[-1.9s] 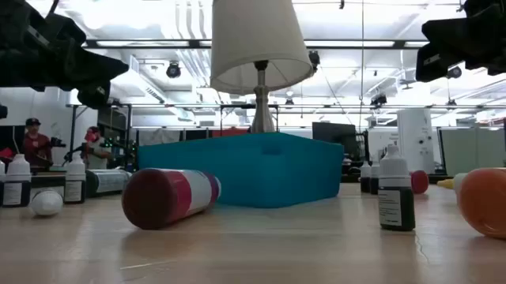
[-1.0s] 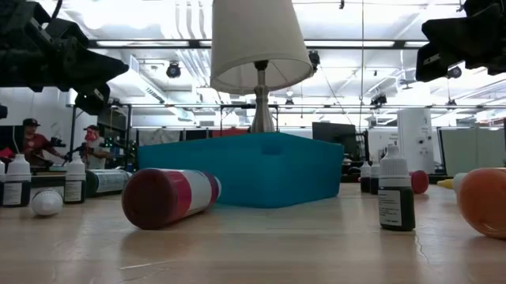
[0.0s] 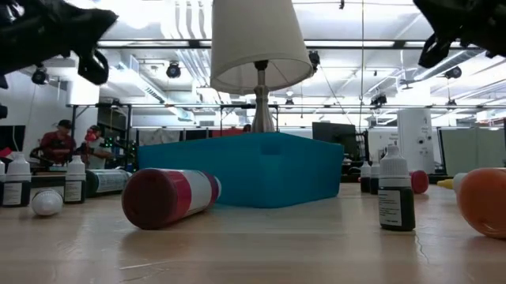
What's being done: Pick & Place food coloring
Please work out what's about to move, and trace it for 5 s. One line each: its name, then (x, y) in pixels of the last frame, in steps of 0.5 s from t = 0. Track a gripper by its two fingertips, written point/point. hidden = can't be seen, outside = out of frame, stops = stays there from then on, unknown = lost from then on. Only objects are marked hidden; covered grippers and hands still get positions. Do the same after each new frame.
robot's left gripper: (119, 20)/(119, 20) (125, 64)/(125, 64) (126, 78)/(126, 78) stops
robot's right gripper: outside (403, 46)/(403, 46) (403, 68)/(403, 68) (403, 69)/(403, 69) (401, 29)/(401, 29) outside outside outside outside outside outside

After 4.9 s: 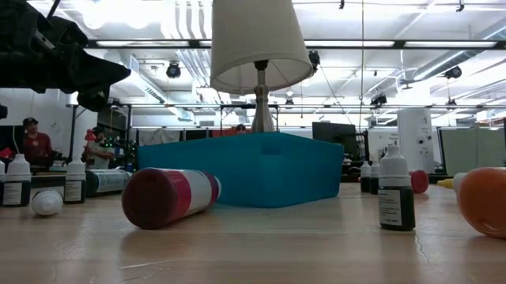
robot's right gripper: outside outside outside (350, 19)/(350, 19) (370, 29)/(367, 33) (371, 39)/(358, 50) (376, 68)/(360, 77) (394, 110)/(374, 115) (396, 146)/(376, 147) (378, 137)/(362, 141) (388, 155)/(371, 158)

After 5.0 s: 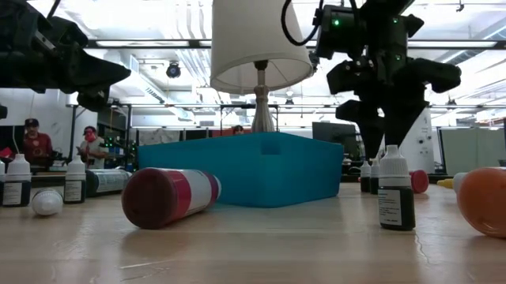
small red food coloring bottle: (376, 177) (376, 177) (376, 177) (371, 171) (343, 137) (315, 104) (283, 84) (246, 102) (228, 127) hidden hidden
robot's right gripper: (388, 155)/(371, 158) (389, 166)/(373, 167) (382, 180)/(367, 180) (378, 179)/(370, 180) (358, 126)/(354, 128) (317, 80)/(314, 83) (282, 84)/(279, 86) (243, 96)/(239, 98) (230, 125)/(225, 126) (232, 152)/(227, 152) (231, 165)/(225, 165)

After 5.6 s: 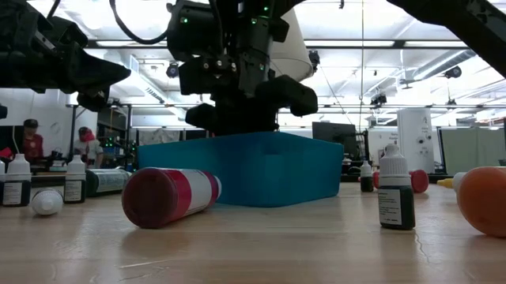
robot's right gripper: (235, 178)/(229, 177) (235, 178)/(227, 177) (231, 167)/(219, 166) (237, 122)/(227, 124) (265, 104)/(257, 108) (309, 114)/(302, 118) (349, 119)/(341, 123) (367, 135)/(354, 138) (369, 150)/(353, 152) (372, 167)/(356, 167) (372, 174)/(356, 173)

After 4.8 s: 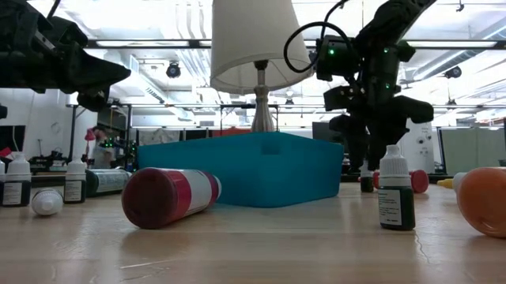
small dark green food coloring bottle: (366, 177) (366, 177) (366, 177) (361, 171) (338, 139) (314, 107) (287, 102) (259, 104) (262, 113) hidden hidden
robot's right gripper: (368, 171)/(352, 170) (372, 174)/(355, 173) (366, 174)/(357, 173) (362, 172)/(359, 172) (343, 126)/(340, 127) (312, 96)/(310, 97) (286, 95)/(282, 96) (258, 96)/(254, 97) (260, 105)/(256, 106) (255, 146)/(251, 146) (255, 160)/(252, 160)

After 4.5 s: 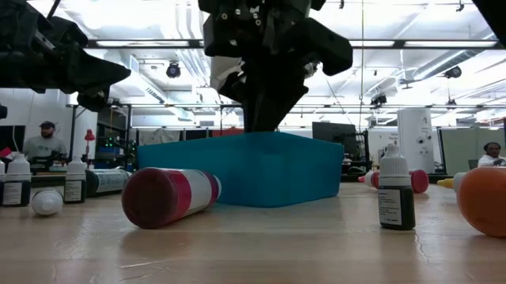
robot's right gripper: (255, 146)/(251, 146) (255, 160)/(252, 160) (254, 171)/(250, 171) (252, 171)/(248, 171) (254, 172)/(248, 171) (256, 172)/(247, 172) (256, 161)/(247, 160) (259, 104)/(249, 107) (278, 29)/(265, 39) outside/(290, 11) outside

